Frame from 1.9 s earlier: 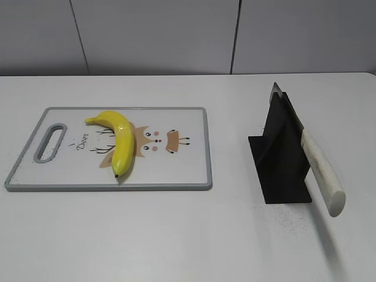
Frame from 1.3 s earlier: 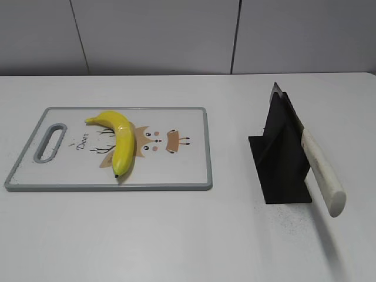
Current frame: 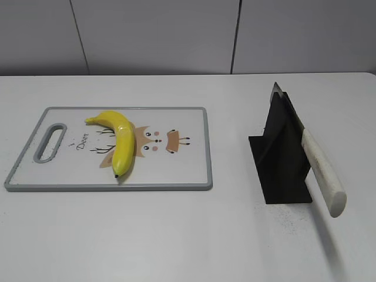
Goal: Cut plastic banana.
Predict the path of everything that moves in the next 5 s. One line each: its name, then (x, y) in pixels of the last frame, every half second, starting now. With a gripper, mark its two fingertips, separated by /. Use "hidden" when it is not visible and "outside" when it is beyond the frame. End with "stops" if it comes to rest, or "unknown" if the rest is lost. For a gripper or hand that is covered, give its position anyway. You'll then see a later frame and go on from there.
knife with white handle: (310, 147) (310, 147) (310, 147) (311, 148) (317, 137) (333, 87) (344, 24) (300, 32) (245, 22) (183, 55) (150, 68)
robot's left gripper: outside outside outside outside outside outside outside outside outside outside/(11, 2) (73, 25)/(67, 52)
robot's right gripper: outside (363, 154)/outside (307, 182)/(343, 178) (309, 195)/(320, 195) (313, 187)/(325, 188) (339, 139)/(353, 139) (354, 69)/(368, 70) (311, 82)/(322, 79) (263, 45)/(270, 41) (227, 82)/(230, 76) (206, 86)/(206, 79)

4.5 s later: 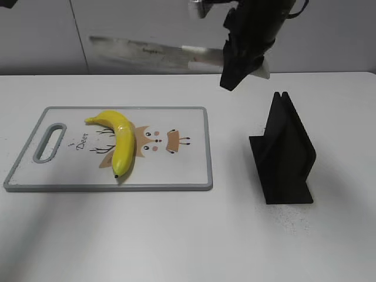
knife with white handle: (180, 58) (150, 68) (146, 73) (143, 77) (142, 87) (146, 118) (149, 114) (146, 81) (151, 71) (160, 54) (190, 36)
robot's left gripper: outside/(13, 3) (74, 27)/(68, 54) (84, 62)/(77, 84) (83, 80)/(82, 83) (85, 91)/(85, 91) (99, 137)/(99, 138) (98, 137)/(98, 137) (90, 103)/(90, 103) (101, 68)/(102, 95) (70, 5)/(90, 23) outside/(1, 28)
robot's right gripper: (226, 83)/(229, 77) (206, 86)/(206, 80) (201, 91)/(200, 84) (201, 91)/(200, 84) (200, 94)/(199, 88) (200, 143)/(200, 137) (200, 128)/(200, 122) (198, 87)/(198, 79) (196, 83)/(197, 77) (198, 76)/(201, 71) (210, 23)/(217, 19)

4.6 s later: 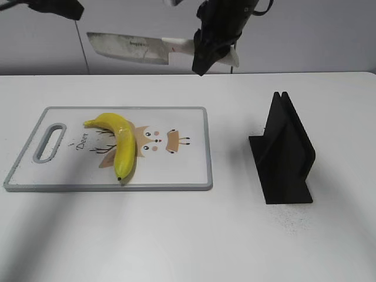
knife with white handle: (162, 50) (197, 33) (233, 15) (269, 16) (300, 44) (316, 73) (327, 98) (328, 111) (325, 113) (323, 113) (321, 120)
robot's left gripper: (56, 2)/(79, 14) outside outside outside outside stops
robot's right gripper: (198, 67)/(202, 62) (213, 16)/(221, 13) (243, 26)/(254, 25) (284, 42)/(296, 41) (316, 81)/(329, 79) (332, 113)/(345, 111) (344, 141)/(357, 140) (337, 158)/(350, 158) (329, 158)/(341, 158) (324, 155)/(336, 155) (325, 154)/(337, 154)

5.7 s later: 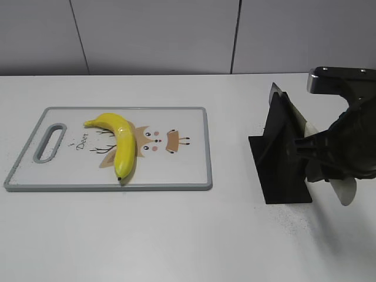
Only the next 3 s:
knife with white handle: (314, 141) (310, 147) stops
robot's right gripper: (312, 173)/(324, 174) (297, 172)/(337, 174) (335, 164)/outside outside outside stops

